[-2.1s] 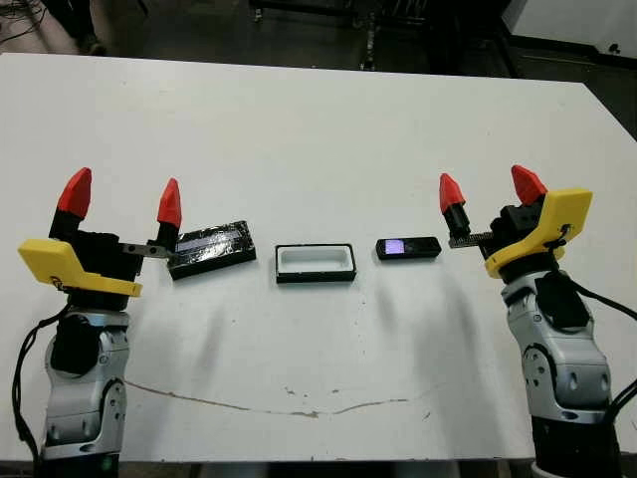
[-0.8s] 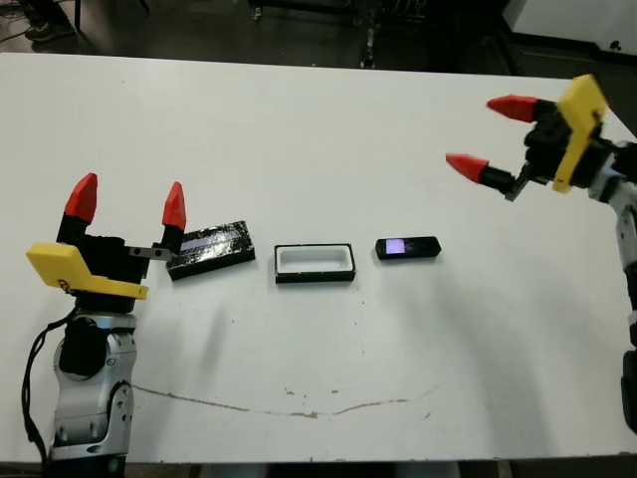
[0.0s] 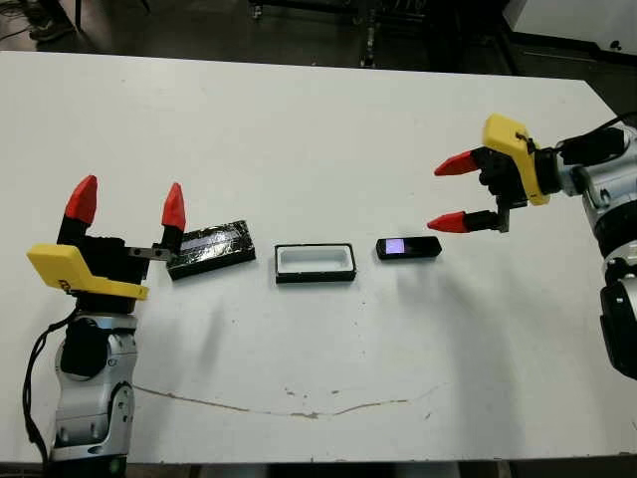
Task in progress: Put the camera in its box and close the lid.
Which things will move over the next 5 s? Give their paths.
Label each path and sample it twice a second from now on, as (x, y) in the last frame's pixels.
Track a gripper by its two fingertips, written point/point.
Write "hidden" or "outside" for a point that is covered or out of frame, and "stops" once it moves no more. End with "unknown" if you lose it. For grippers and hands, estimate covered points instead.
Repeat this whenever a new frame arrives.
small black camera: (408, 248) (408, 248) (408, 248) (408, 248) (408, 248) (408, 248) (408, 248) (409, 247) (406, 217) (381, 196) (342, 194)
right gripper: (427, 225)/(434, 173) (422, 242)/(422, 190) (418, 257)/(412, 206) (415, 262)/(410, 214) (415, 267)/(410, 219) (415, 268)/(411, 227) (414, 265)/(412, 235) (414, 259)/(413, 237) (409, 230)/(412, 210) (385, 211)/(389, 189) (349, 210)/(350, 185)

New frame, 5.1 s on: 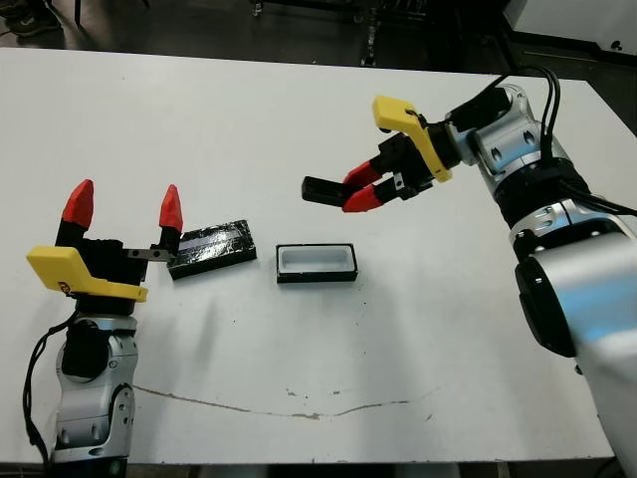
small black camera: (334, 193) (317, 205) (315, 219) (313, 233) (313, 241) (316, 245) (319, 250) (317, 253) stops
right gripper: (341, 210)/(342, 184) (326, 222)/(325, 196) (324, 235)/(323, 209) (322, 247)/(321, 223) (323, 254)/(321, 230) (325, 258)/(322, 234) (328, 262)/(324, 238) (325, 265)/(321, 241) stops

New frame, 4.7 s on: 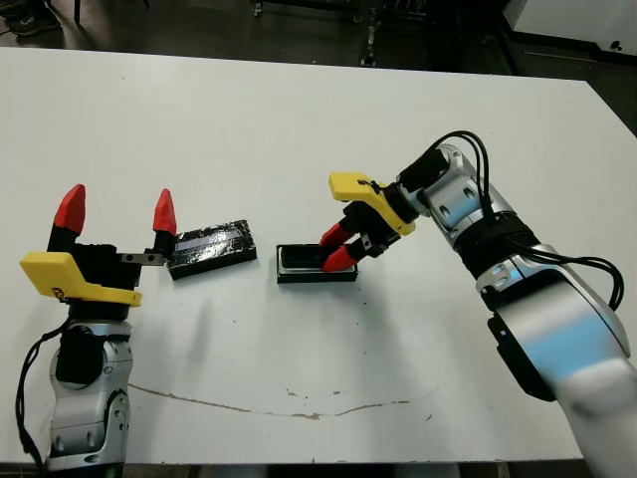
right gripper: (323, 269)/(320, 245) (324, 268)/(321, 245) (324, 268)/(321, 245) (326, 273)/(321, 245) (330, 285)/(319, 246) (334, 298)/(317, 246) (328, 234)/(321, 183) (330, 211)/(328, 176) (331, 188)/(334, 169) (329, 202)/(331, 194) (328, 227)/(329, 222)

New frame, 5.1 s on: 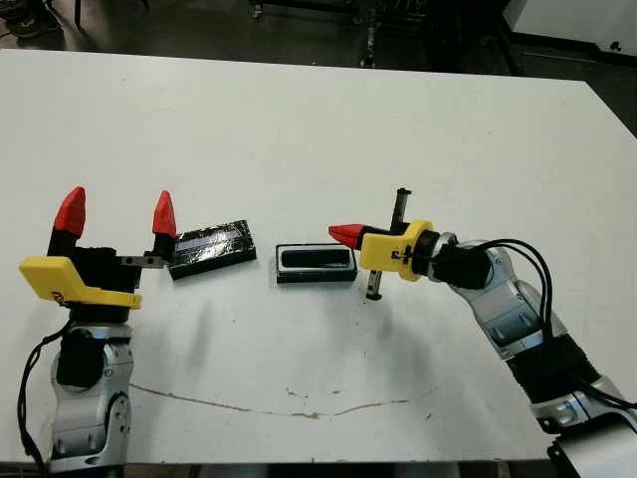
right gripper: (328, 232)/(329, 227) (329, 244)/(330, 239) (332, 251)/(333, 246) (337, 253)/(337, 248) (337, 258)/(338, 253) (332, 258)/(333, 253) (325, 257)/(326, 252) (324, 228)/(326, 223) (332, 159)/(333, 153) (313, 169)/(314, 164) (294, 214)/(294, 210)

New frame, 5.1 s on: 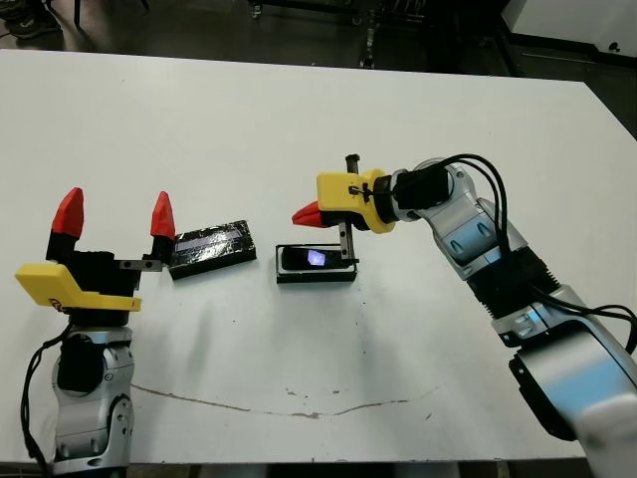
left gripper: (79, 188)/(163, 191) (79, 188)/(165, 191) (80, 188)/(165, 191) (80, 188)/(165, 191) (80, 188)/(165, 191) (80, 188)/(165, 191) (79, 187)/(165, 190) (78, 185)/(164, 189) (93, 170)/(168, 188) (131, 133)/(178, 189) (160, 124)/(187, 197)
right gripper: (293, 221)/(293, 217) (290, 241)/(289, 236) (286, 248)/(285, 243) (281, 252)/(281, 247) (278, 256)/(278, 251) (281, 259)/(281, 254) (301, 237)/(301, 232) (332, 198)/(332, 193) (370, 164)/(372, 158) (419, 137)/(423, 131) (449, 123)/(454, 116)

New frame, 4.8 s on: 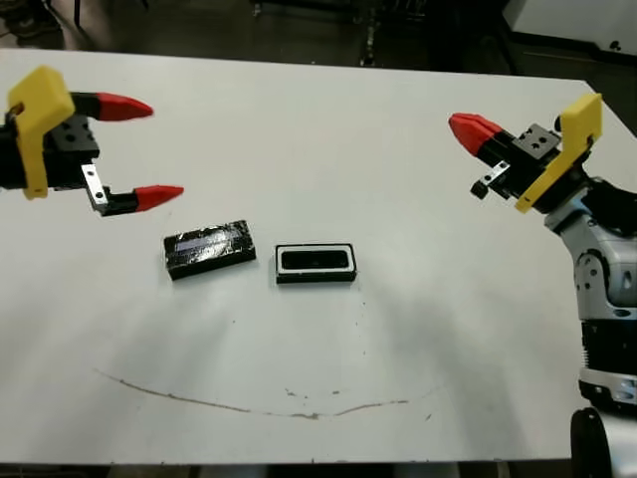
glossy black box lid: (210, 250) (210, 250) (210, 250) (210, 250) (210, 250) (210, 250) (206, 232) stops
left gripper: (153, 112)/(184, 189) (170, 142)/(192, 209) (187, 173)/(200, 229) (201, 200)/(207, 248) (203, 216)/(208, 264) (203, 228)/(208, 275) (201, 222)/(214, 273) (199, 217)/(215, 273) (205, 212)/(219, 269) (221, 183)/(233, 248) (216, 186)/(230, 250)
right gripper: (449, 122)/(454, 115) (450, 125)/(455, 118) (450, 128)/(455, 121) (451, 130)/(456, 124) (450, 131)/(456, 125) (450, 132)/(455, 125) (449, 133)/(454, 126) (448, 135)/(454, 128) (447, 136)/(453, 130) (446, 141)/(450, 135) (445, 143)/(449, 137)

